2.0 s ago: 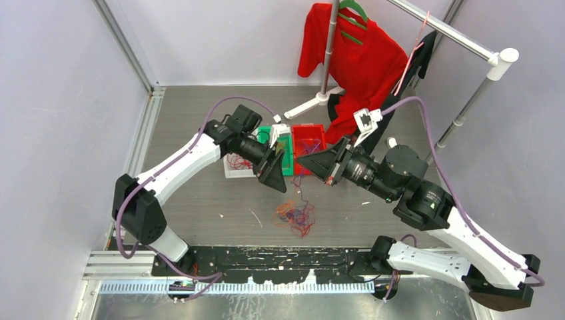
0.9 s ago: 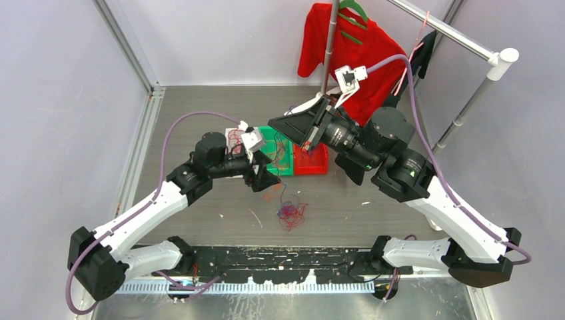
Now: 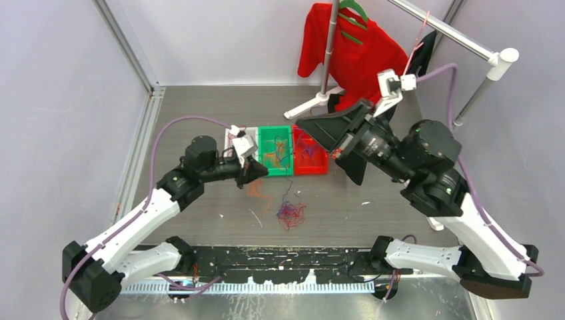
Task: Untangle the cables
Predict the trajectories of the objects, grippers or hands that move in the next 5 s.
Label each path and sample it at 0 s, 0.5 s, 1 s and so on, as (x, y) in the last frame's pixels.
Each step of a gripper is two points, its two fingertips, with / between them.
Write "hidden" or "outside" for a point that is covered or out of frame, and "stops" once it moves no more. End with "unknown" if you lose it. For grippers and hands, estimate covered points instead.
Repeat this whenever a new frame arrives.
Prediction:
orange cable: (258, 192) (234, 192) (243, 154) (257, 126) (272, 126) (276, 131) (278, 139) (278, 153) (277, 156) hidden hidden
purple cable: (298, 147) (355, 154) (347, 154) (337, 154) (333, 155) (333, 155) (333, 155) (330, 156) (320, 159) stops
purple cable: (286, 210) (310, 214) (322, 217) stops
red cable: (293, 216) (314, 219) (331, 221) stops
robot's left gripper: (267, 170)/(268, 171) (239, 179)/(239, 180) (253, 129)/(254, 130) (271, 108)/(272, 109) (283, 114)/(283, 115) (288, 116)/(288, 117) (286, 126)/(286, 126) (280, 147)/(282, 151) (266, 132)/(274, 144) (280, 166)/(281, 178) (278, 181)/(280, 190)
robot's right gripper: (297, 119)/(298, 119) (365, 116)/(365, 116) (338, 127)/(338, 127) (327, 130)/(327, 130) (326, 131)/(326, 131) (326, 132)/(326, 132) (328, 133)/(328, 133) (323, 133)/(323, 133) (310, 132)/(310, 132) stops

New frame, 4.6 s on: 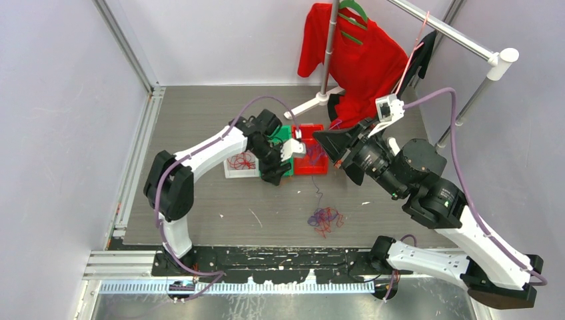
purple cable: (319, 159) (317, 159) (319, 159) (320, 159) (320, 159) (314, 164) (310, 164) (303, 150) (292, 136) (287, 129) (286, 125)
purple cable: (320, 217) (320, 217) (320, 217) (320, 217) (320, 217) (320, 217) (320, 216) (315, 210) (311, 204) (307, 201) (304, 198)
red cable: (328, 221) (328, 221) (328, 221) (328, 221) (328, 221) (328, 221) (328, 220) (323, 214) (318, 208) (314, 204) (309, 200)
robot's left gripper: (279, 173)/(279, 185) (279, 179)/(282, 188) (284, 180)/(284, 181) (280, 151)/(280, 152) (275, 148)/(277, 153) (264, 117)/(276, 138) (295, 171)/(300, 177) (298, 148)/(298, 155) (266, 126)/(272, 150) (285, 156)/(295, 176) (295, 154)/(297, 157)
robot's right gripper: (313, 132)/(313, 132) (311, 134)/(311, 134) (315, 134)/(315, 134) (316, 134)/(316, 134) (316, 134)/(316, 134) (312, 133)/(312, 133) (291, 119)/(291, 119) (288, 87)/(288, 87) (284, 78)/(284, 78) (273, 78)/(273, 78) (277, 75)/(277, 75)

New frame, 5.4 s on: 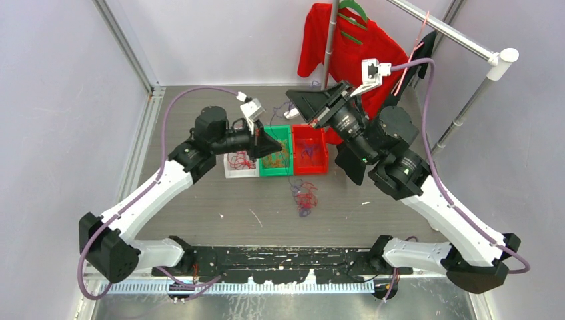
purple cable: (286, 122) (280, 140) (275, 152) (271, 149) (274, 145) (281, 139) (287, 134) (302, 138) (311, 144) (309, 147) (311, 150)
purple cable: (301, 196) (286, 195) (276, 195) (276, 200) (275, 203) (273, 205) stops
red cable: (306, 197) (293, 196) (282, 195) (282, 198) (282, 201) (283, 205) (283, 209) stops
robot's left gripper: (282, 147)/(282, 147) (282, 143)/(282, 144) (275, 147)/(276, 148) (274, 142)/(274, 142) (273, 135)/(273, 136) (271, 112)/(271, 113) (283, 104)/(284, 105) (316, 124)/(316, 124) (322, 128)/(322, 128) (313, 127)/(314, 128) (314, 142)/(314, 143)
robot's right gripper: (287, 92)/(289, 91) (274, 155)/(285, 145) (296, 176)/(315, 162) (283, 183)/(296, 169) (261, 174)/(269, 165) (264, 195)/(269, 191) (278, 194)/(287, 189) (320, 176)/(328, 175) (337, 180)/(343, 180) stops

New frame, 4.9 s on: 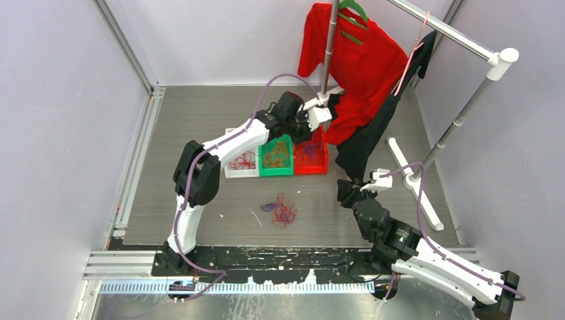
purple cable: (271, 208) (271, 208) (271, 208) (271, 208) (271, 208) (271, 208) (271, 208) (271, 206) (271, 202) (268, 192) (263, 189)
red cable: (283, 210) (283, 210) (283, 210) (283, 210) (283, 210) (283, 210) (283, 213) (282, 212) (280, 210) (273, 212) (265, 214)
robot's left gripper: (311, 139)/(312, 139) (312, 154)/(313, 155) (312, 143)/(317, 160) (307, 144)/(311, 157) (283, 151)/(289, 167) (260, 200)/(261, 213) (266, 207)/(266, 217) (265, 206)/(265, 206) (259, 205)/(259, 206) (257, 184)/(256, 185) (250, 184)/(250, 185)
robot's right gripper: (339, 181)/(344, 181) (340, 180)/(345, 180) (339, 181)/(345, 181) (337, 181)/(343, 181) (326, 183)/(334, 183) (298, 197)/(306, 195) (298, 196)/(304, 195) (290, 203)/(302, 200) (282, 202)/(291, 199) (287, 204)/(290, 203) (285, 194)/(299, 186)

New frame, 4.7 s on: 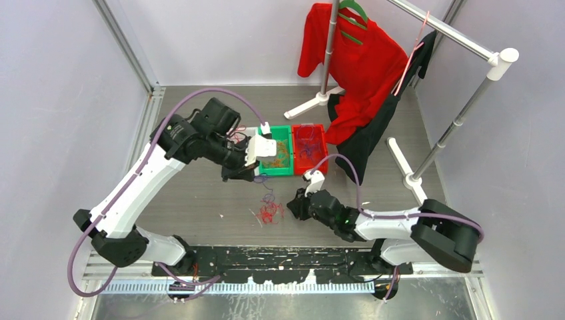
purple cable: (266, 187) (260, 190) (266, 182) (269, 173) (264, 126) (258, 78) (259, 57) (275, 96) (297, 127) (308, 142) (309, 142)
red cable: (269, 213) (261, 215) (270, 216) (278, 213) (282, 218) (285, 224) (288, 230) (289, 235) stops
robot's left gripper: (254, 178)/(254, 179) (250, 186)/(250, 187) (254, 181)/(254, 182) (259, 168)/(259, 169) (260, 151)/(260, 152) (249, 85)/(249, 87) (232, 41)/(234, 42) (261, 91)/(261, 92) (285, 111)/(286, 112) (302, 115)/(302, 116) (314, 111)/(315, 111)
robot's right gripper: (288, 204)/(292, 202) (278, 192)/(291, 179) (250, 194)/(258, 185) (262, 200)/(268, 195) (277, 210)/(282, 206) (280, 215)/(287, 210) (280, 219)/(287, 214) (267, 199)/(277, 191) (317, 184)/(329, 183) (334, 187)/(345, 189) (336, 188)/(347, 190)

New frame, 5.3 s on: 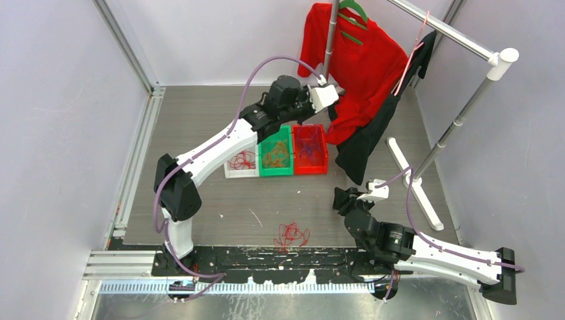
red cable: (291, 237) (291, 237) (291, 237) (291, 237) (288, 239) (285, 243) (282, 245) (275, 225) (267, 207) (256, 192) (246, 177)
robot's left gripper: (317, 106)/(317, 107) (300, 139)/(300, 140) (304, 143)/(306, 149) (292, 131)/(297, 156) (249, 186)/(252, 209) (243, 182)/(247, 205) (240, 177)/(245, 200) (242, 179)/(247, 201) (252, 185)/(256, 205) (257, 190)/(259, 196) (248, 174)/(248, 175)
robot's right gripper: (336, 188)/(346, 190) (338, 188)/(348, 190) (336, 189)/(347, 191) (321, 194)/(337, 194) (294, 231)/(307, 225) (288, 234)/(299, 225) (285, 243)/(291, 235) (280, 216)/(280, 216) (273, 204)/(273, 203) (262, 196)/(263, 196) (269, 191)/(272, 190)

